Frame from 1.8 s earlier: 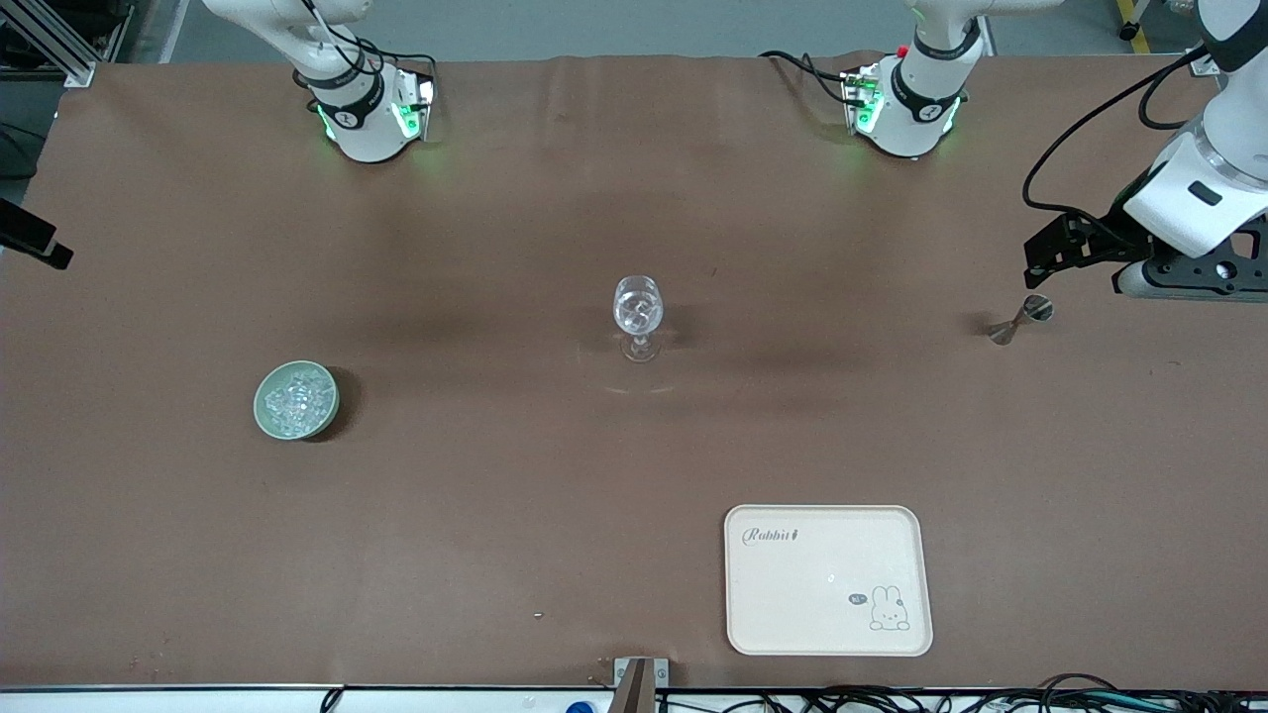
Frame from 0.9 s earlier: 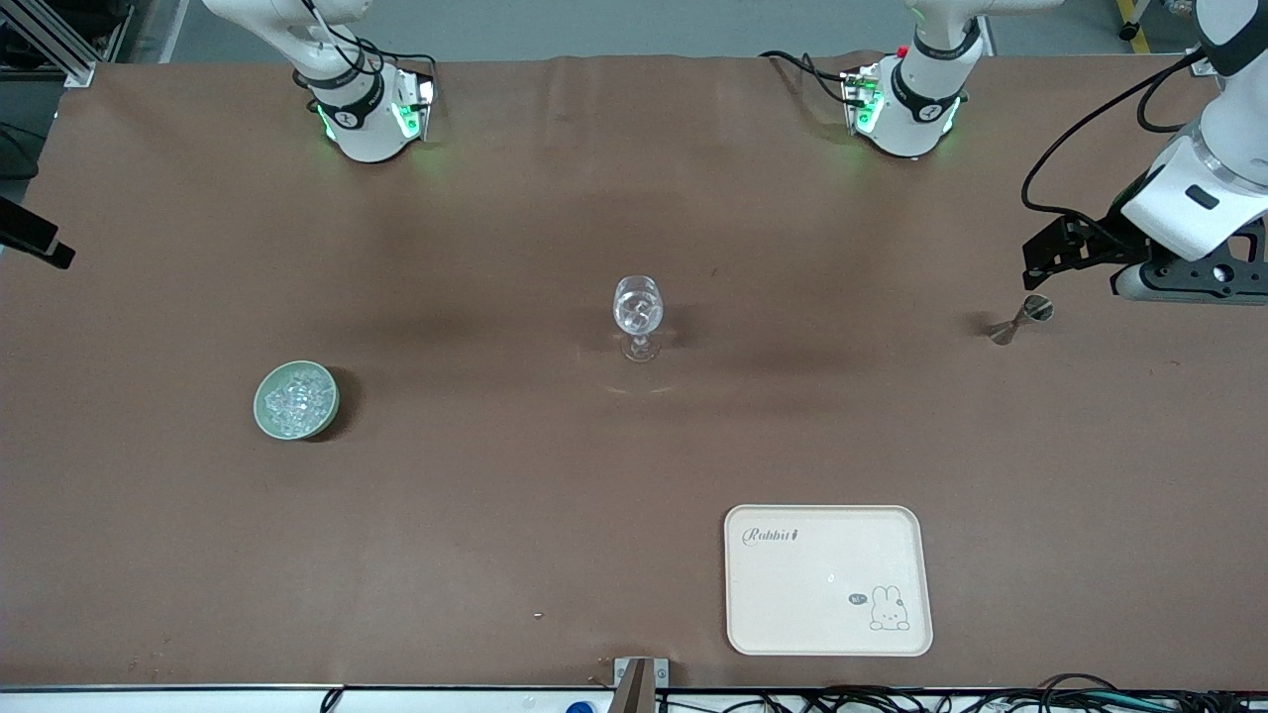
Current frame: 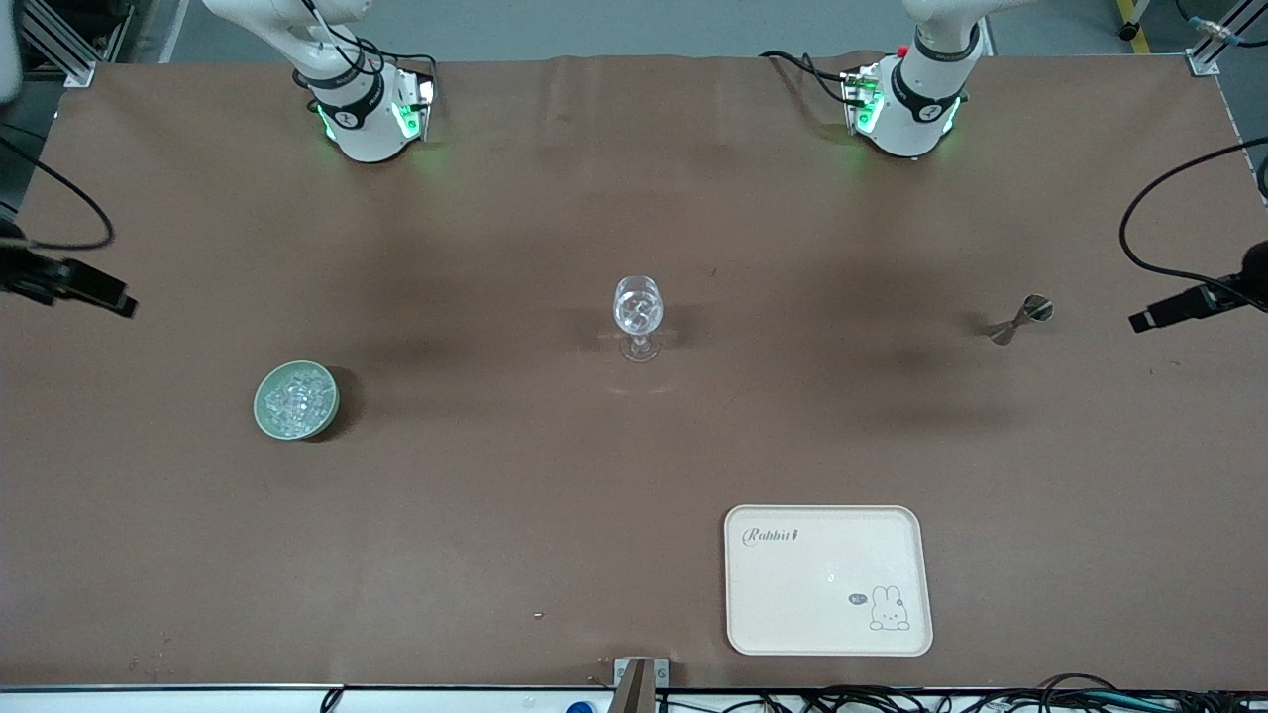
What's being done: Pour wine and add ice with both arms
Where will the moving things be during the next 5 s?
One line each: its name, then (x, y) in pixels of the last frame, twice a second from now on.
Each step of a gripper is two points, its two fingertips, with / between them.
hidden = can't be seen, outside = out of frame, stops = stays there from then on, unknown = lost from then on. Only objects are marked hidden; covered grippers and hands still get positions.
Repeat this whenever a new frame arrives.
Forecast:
metal jigger: (1020, 319) (1020, 319) (1020, 319) (1020, 319) (1020, 319) (1020, 319) (1020, 319) (1020, 319) (1026, 312) (1028, 303) (973, 293)
robot's left gripper: (1135, 324)/(1192, 307) (1162, 332)/(1169, 294) (1112, 332)/(1110, 280) (1087, 331)/(1079, 283) (1052, 332)/(1044, 289) (1028, 331)/(1021, 297) (1011, 336)/(1004, 309) (1010, 333)/(1005, 314) (1013, 328)/(1010, 317) (1023, 316)/(1021, 304) (973, 304)/(973, 291)
robot's right gripper: (58, 298)/(130, 309) (181, 347)/(239, 355) (238, 380)/(291, 386) (273, 392)/(311, 395) (281, 398)/(311, 400) (284, 398)/(310, 400) (284, 399)/(308, 401) (290, 400)/(302, 401) (285, 398)/(298, 399) (258, 377)/(272, 380) (425, 327)/(440, 333)

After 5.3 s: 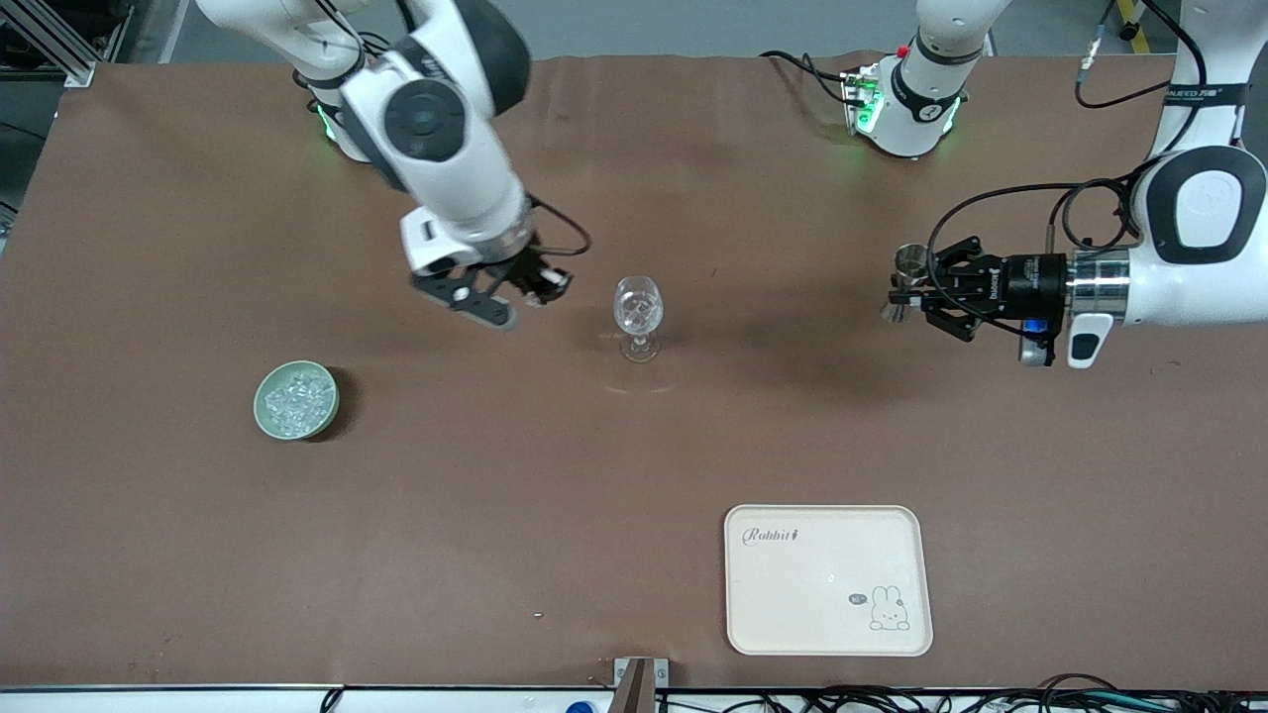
metal jigger: (903, 283) (903, 285) (888, 288) (831, 285) (753, 279) (722, 282) (776, 295) (915, 315) (1018, 317) stops
robot's left gripper: (889, 296)/(891, 283) (890, 298)/(891, 285) (883, 303)/(884, 289) (806, 300)/(809, 286) (737, 294)/(741, 281) (706, 294)/(710, 282) (747, 326)/(749, 312) (889, 338)/(889, 324) (1014, 333)/(1011, 319) (1019, 321)/(1015, 310) (1006, 321)/(1002, 310)
robot's right gripper: (534, 290)/(548, 295) (627, 274)/(640, 280) (634, 274)/(646, 280) (538, 327)/(551, 333) (306, 432)/(320, 438) (253, 428)/(267, 432) (282, 397)/(295, 401) (284, 388)/(297, 391) stops

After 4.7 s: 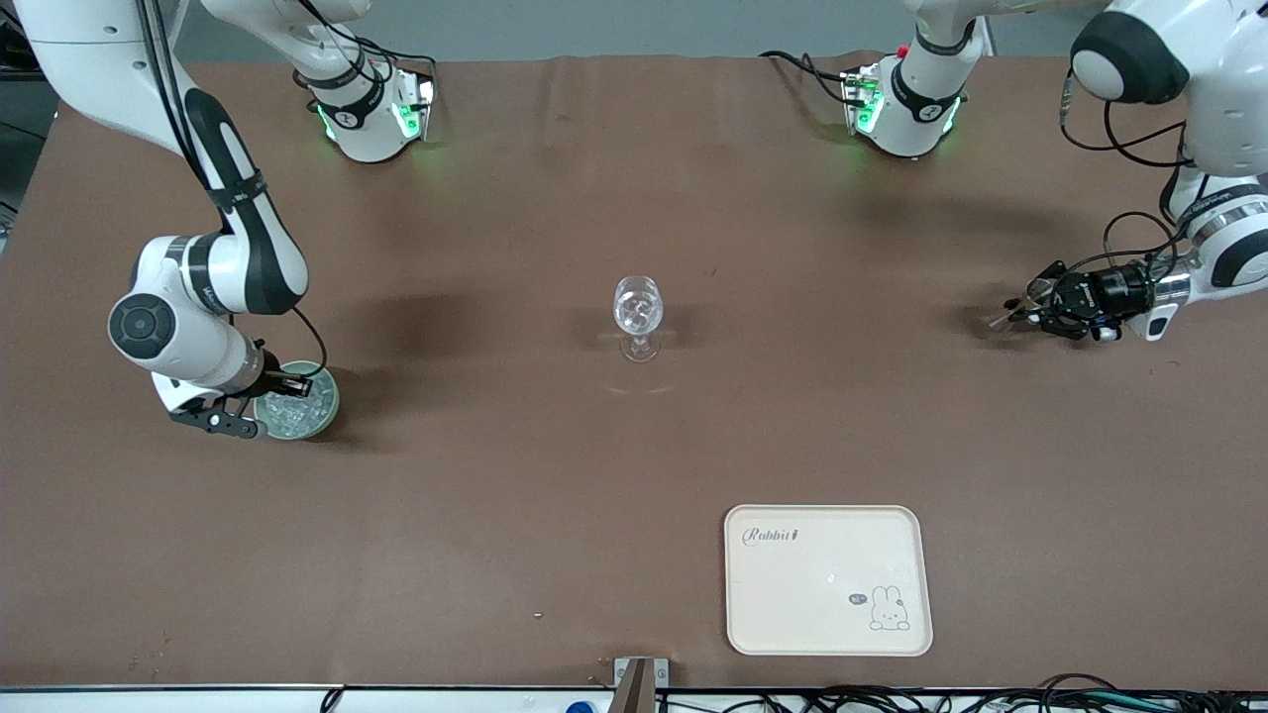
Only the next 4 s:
robot's left gripper: (1010, 317)/(1006, 307) (1004, 323)/(999, 310) (1036, 343)/(1018, 299) (1074, 347)/(1066, 301) (1131, 356)/(1143, 313) (1102, 384)/(1154, 361) (1062, 362)/(1134, 355) (1096, 255)/(1181, 253) (1061, 232)/(1150, 239)
robot's right gripper: (287, 389)/(299, 392) (289, 389)/(301, 391) (289, 388)/(304, 391) (280, 387)/(312, 394) (212, 395)/(271, 410) (70, 389)/(142, 412) outside/(7, 407) outside outside

